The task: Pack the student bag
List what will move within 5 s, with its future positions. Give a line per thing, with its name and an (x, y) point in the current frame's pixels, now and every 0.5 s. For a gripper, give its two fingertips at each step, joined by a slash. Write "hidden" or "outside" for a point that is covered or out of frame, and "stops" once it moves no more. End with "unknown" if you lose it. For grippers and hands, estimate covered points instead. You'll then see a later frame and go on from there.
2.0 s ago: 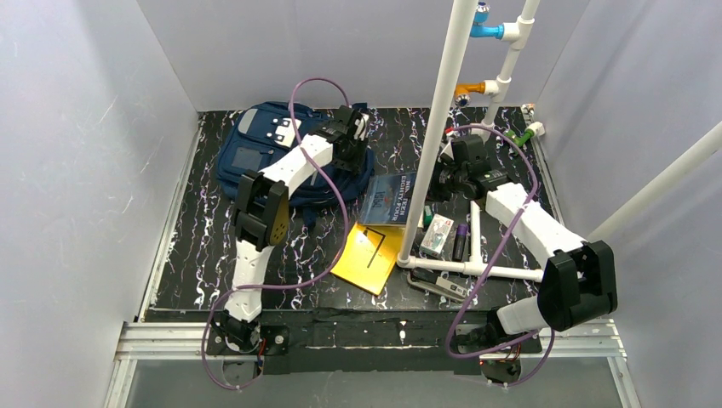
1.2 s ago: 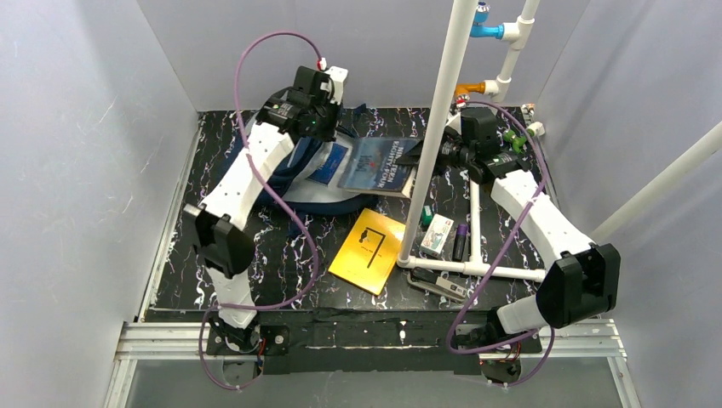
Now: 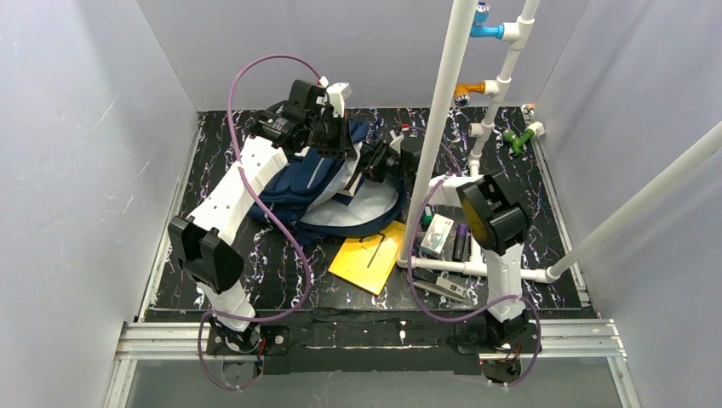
navy blue backpack: (324, 183) (324, 184) (322, 185) (313, 179) (306, 174) (304, 173) (302, 172) (301, 171) (303, 168) (309, 161) (309, 159)
left gripper: (352, 154)/(343, 153) (349, 162)/(340, 162) (343, 168)/(334, 168) (339, 167)/(330, 171) (330, 175)/(321, 181) (315, 197)/(304, 204) (300, 218)/(287, 227) (294, 228)/(280, 238) (298, 227)/(285, 236) (302, 222)/(292, 228) (302, 213)/(296, 220)
right gripper: (361, 168)/(368, 178) (363, 166)/(371, 176) (367, 164)/(375, 176) (373, 180)/(380, 192) (375, 189)/(382, 202) (371, 189)/(379, 202) (367, 188)/(375, 202) (366, 192)/(374, 202) (370, 188)/(376, 194) (370, 167)/(376, 172) (370, 160)/(376, 166)

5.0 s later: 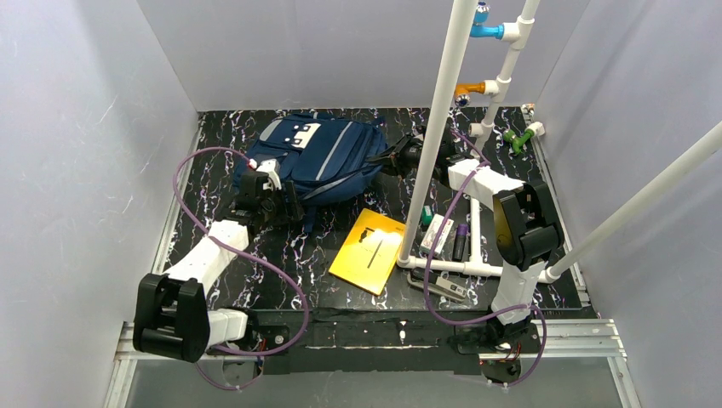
navy blue backpack: (309, 159) (311, 156) (313, 160) (308, 166) (298, 168) stops
left gripper: (302, 213)/(296, 220) (291, 214)/(284, 221) (300, 213)/(291, 219) (332, 206)/(322, 212) (361, 199)/(352, 205) (363, 211)/(352, 218) (346, 226)/(334, 234) (329, 227)/(320, 240) (327, 223)/(322, 240) (328, 224)/(324, 240) (322, 220)/(316, 234)
right gripper: (370, 160)/(376, 166) (371, 156)/(377, 161) (371, 159)/(377, 165) (364, 168)/(373, 176) (355, 174)/(368, 186) (368, 186)/(377, 198) (377, 197)/(385, 208) (370, 208)/(379, 217) (357, 218)/(368, 226) stops

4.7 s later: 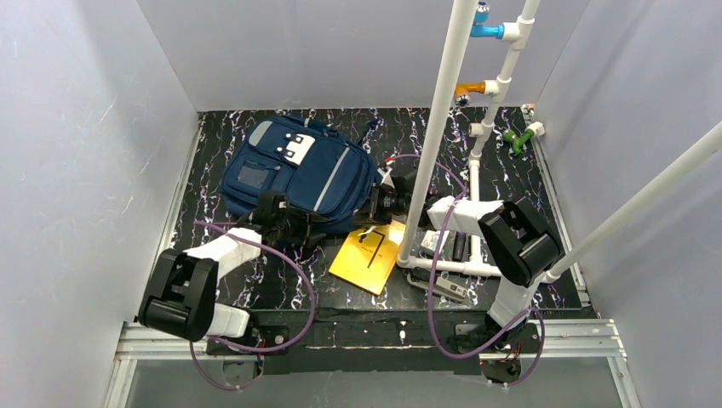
left gripper: (328, 223)/(324, 239) (317, 217)/(310, 229) (299, 214)/(292, 225) (279, 216)/(274, 228) (296, 216)/(290, 227) (307, 216)/(300, 227) (308, 216)/(301, 227) (308, 216)/(301, 227) (308, 216)/(301, 227) (306, 217)/(299, 227) (296, 221)/(289, 230)
right gripper: (355, 216)/(367, 224) (359, 212)/(369, 220) (370, 206)/(379, 214) (385, 203)/(395, 208) (370, 209)/(379, 216) (362, 207)/(371, 215) (361, 204)/(370, 212) (361, 202)/(370, 210) (358, 202)/(367, 210) (360, 208)/(368, 216) (365, 207)/(373, 215)

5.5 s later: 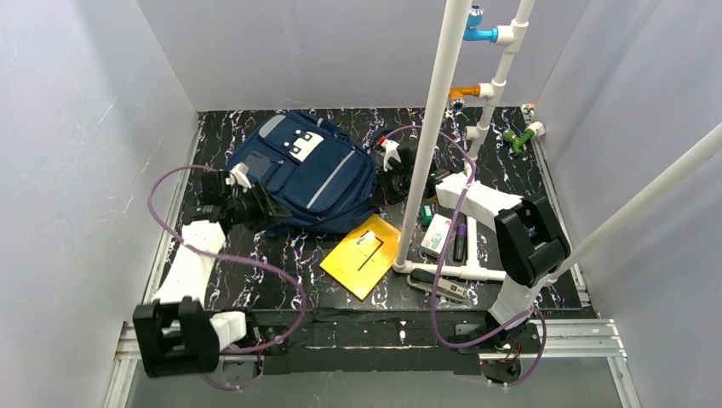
navy blue backpack: (303, 172) (301, 174) (298, 176) (296, 178) (294, 181) (292, 185) (286, 187) (283, 191) (285, 197) stops
yellow book: (361, 257) (360, 259) (360, 262) (359, 265) (357, 270) (355, 276) stops
left gripper: (288, 213)/(278, 223) (326, 212)/(315, 220) (357, 214)/(346, 220) (340, 218)/(328, 224) (310, 225)/(299, 231) (281, 232)/(270, 239) (274, 236)/(262, 242) (282, 242)/(271, 247) (296, 251)/(285, 257) (306, 256)/(296, 263) (308, 256)/(298, 263)
right gripper: (376, 197)/(385, 204) (373, 199)/(382, 206) (369, 202)/(378, 208) (365, 196)/(373, 204) (361, 187)/(369, 195) (358, 178)/(365, 187) (354, 171)/(361, 180) (350, 167)/(360, 175) (349, 165)/(360, 173) (346, 166)/(357, 174) (342, 168)/(352, 176)

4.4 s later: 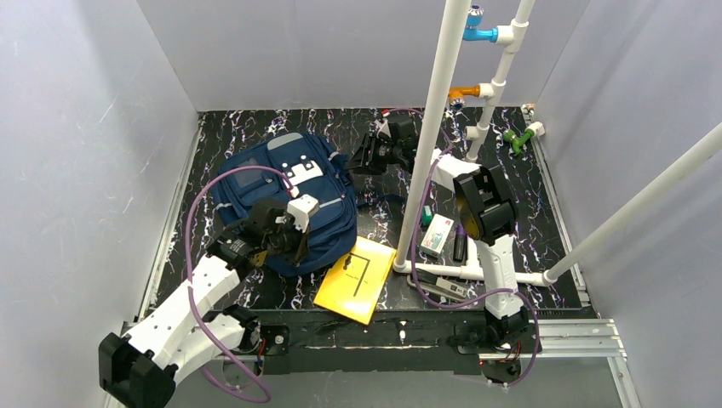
navy blue backpack: (287, 201) (287, 201) (288, 202) (292, 199) (296, 196) (300, 193) stops
left gripper: (306, 256)/(296, 263) (307, 256)/(297, 263) (309, 256)/(299, 262) (309, 253)/(300, 260) (310, 250)/(300, 258) (310, 248)/(301, 255) (312, 247)/(303, 255) (314, 247)/(305, 255) (315, 246)/(306, 254) stops

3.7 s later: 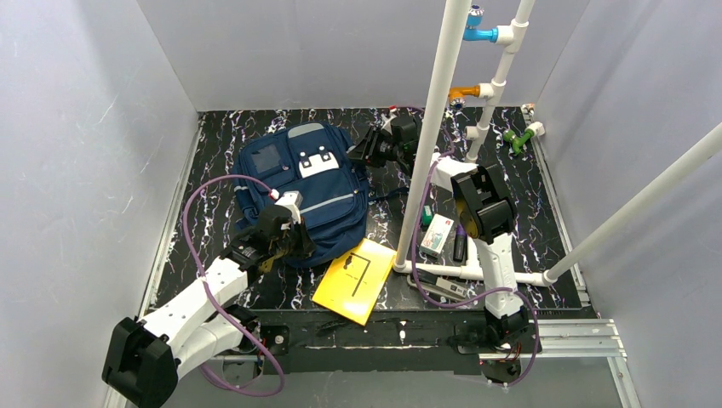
left gripper: (314, 247)/(305, 255) (316, 246)/(306, 254) (318, 245)/(308, 254) (321, 244)/(310, 253) (323, 243)/(312, 252) (325, 243)/(314, 252) (327, 242)/(316, 251) (330, 241)/(318, 251) (333, 236)/(320, 246) (341, 208)/(328, 216) (349, 180)/(336, 187)

